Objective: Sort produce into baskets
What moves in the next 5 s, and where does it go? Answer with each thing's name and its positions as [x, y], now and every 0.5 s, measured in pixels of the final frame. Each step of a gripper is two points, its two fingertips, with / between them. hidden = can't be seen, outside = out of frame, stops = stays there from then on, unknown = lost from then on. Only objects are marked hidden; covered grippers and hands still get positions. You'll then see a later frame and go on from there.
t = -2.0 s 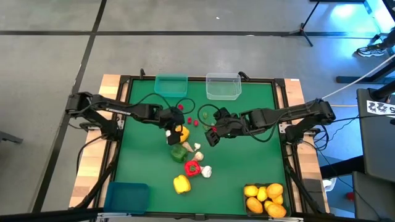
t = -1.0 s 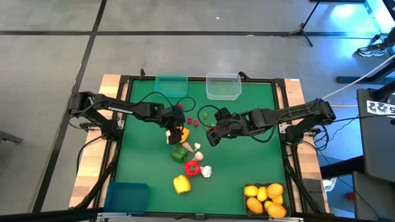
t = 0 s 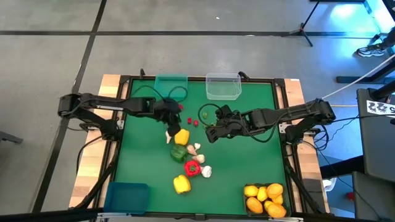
yellow bell pepper: [181, 137] [181, 137] [181, 137] [181, 137] [180, 138] [180, 138] [180, 137] [181, 135] [181, 125] [181, 95] [175, 81]
robot's left gripper: [180, 120]/[180, 121] [181, 122]/[181, 128] [182, 123]/[185, 127] [175, 120]/[178, 122] [168, 126]/[168, 129] [169, 135]/[170, 138] [174, 139]/[174, 141] [179, 136]/[179, 137] [182, 125]/[182, 126] [182, 95]/[182, 96] [175, 80]/[175, 81]
robot's right gripper: [206, 128]/[217, 121] [207, 126]/[218, 120] [206, 126]/[218, 121] [197, 137]/[204, 127] [193, 140]/[198, 129] [189, 144]/[193, 133] [184, 142]/[188, 132] [185, 142]/[188, 132] [183, 131]/[187, 121] [181, 102]/[187, 93] [173, 88]/[181, 81]

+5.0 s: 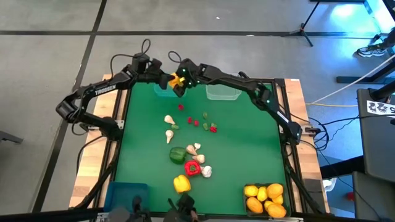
robot's left gripper: [175, 80]/[175, 81] [173, 81]/[174, 81] [172, 82]/[173, 83] [171, 82]/[172, 83] [160, 90]/[160, 91] [155, 98]/[155, 98] [148, 105]/[148, 106] [142, 109]/[142, 110] stops
robot's right gripper: [173, 88]/[181, 81] [178, 88]/[186, 81] [180, 88]/[188, 81] [185, 95]/[190, 85] [199, 147]/[196, 134] [193, 164]/[194, 150] [193, 178]/[197, 164] [190, 173]/[196, 160] [191, 171]/[195, 163] [192, 171]/[195, 164] [194, 171]/[196, 167]

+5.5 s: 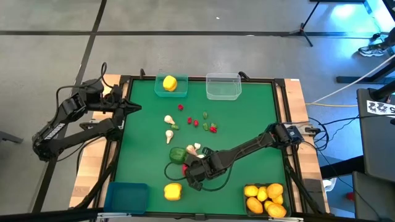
red bell pepper: [189, 170] [181, 148] [176, 114] [179, 80] [180, 79] [181, 81] [178, 83] stops
robot's left gripper: [141, 108]/[141, 109] [141, 108]/[141, 108] [141, 105]/[141, 106] [141, 103]/[141, 103] [141, 98]/[141, 98] [139, 94]/[140, 95] stops
robot's right gripper: [196, 169]/[196, 168] [192, 156]/[192, 156] [180, 112]/[180, 112] [185, 78]/[185, 78] [186, 81]/[186, 81] [186, 82]/[186, 82] [184, 81]/[184, 80] [183, 81]/[185, 79] [176, 109]/[176, 104] [186, 146]/[187, 138] [188, 166]/[190, 158]

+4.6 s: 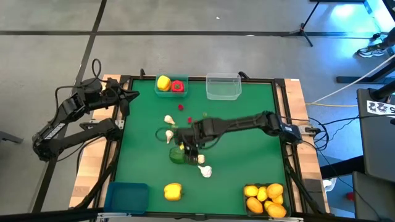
green bell pepper: [177, 155] [177, 155] [177, 155] [175, 151] [173, 150] [173, 150] [174, 150] [175, 149] [175, 149] [175, 148] [174, 145]
robot's left gripper: [139, 93]/[139, 94] [138, 95]/[139, 96] [138, 95]/[139, 96] [138, 95]/[139, 96] [143, 119]/[143, 120] [151, 134]/[151, 134] [159, 141]/[159, 141] [166, 150]/[166, 150] [171, 151]/[171, 151] [170, 156]/[170, 156] [163, 150]/[163, 150]
robot's right gripper: [188, 153]/[190, 145] [187, 164]/[190, 156] [184, 163]/[187, 156] [182, 155]/[186, 149] [183, 152]/[185, 149] [183, 150]/[185, 147] [183, 145]/[185, 142] stops

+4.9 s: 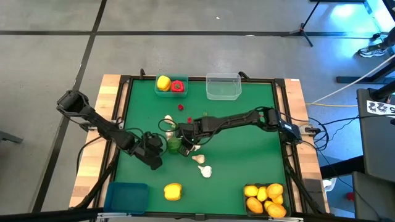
green bell pepper: [174, 146] [175, 145] [176, 144] [176, 144] [176, 144] [176, 143] [176, 149] [176, 136] [176, 108] [176, 80] [179, 73]
robot's left gripper: [162, 151]/[162, 151] [165, 146]/[165, 146] [168, 143]/[168, 143] [168, 143]/[168, 143] [168, 142]/[168, 142] [168, 142]/[168, 142] [166, 146]/[166, 146] [161, 141]/[161, 141] [159, 136]/[159, 136] [158, 126]/[158, 126] [157, 119]/[157, 119]
robot's right gripper: [184, 144]/[186, 141] [188, 149]/[189, 145] [187, 146]/[189, 138] [184, 148]/[186, 141] [183, 148]/[185, 143] [183, 143]/[183, 142] [184, 144]/[184, 144] [183, 131]/[183, 131] [188, 92]/[188, 92] [186, 72]/[186, 72] [185, 70]/[185, 70]

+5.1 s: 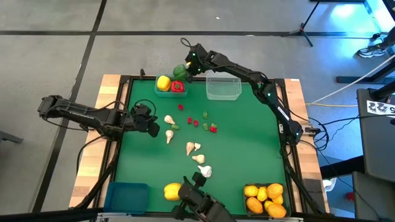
robot's left gripper: [157, 118]/[157, 118] [156, 115]/[156, 115] [156, 115]/[156, 115] [156, 115]/[156, 115] [156, 117]/[156, 117] [158, 131]/[158, 131] [159, 160]/[159, 160] [161, 188]/[161, 188] [164, 192]/[164, 192] [169, 202]/[169, 202] [171, 199]/[171, 199]
robot's right gripper: [187, 71]/[187, 71] [189, 76]/[189, 76] [187, 80]/[189, 77] [188, 83]/[192, 78] [185, 95]/[186, 88] [190, 160]/[190, 150] [189, 191]/[190, 180] [187, 197]/[189, 185] [184, 199]/[186, 188] [183, 200]/[185, 189] [181, 195]/[183, 185]

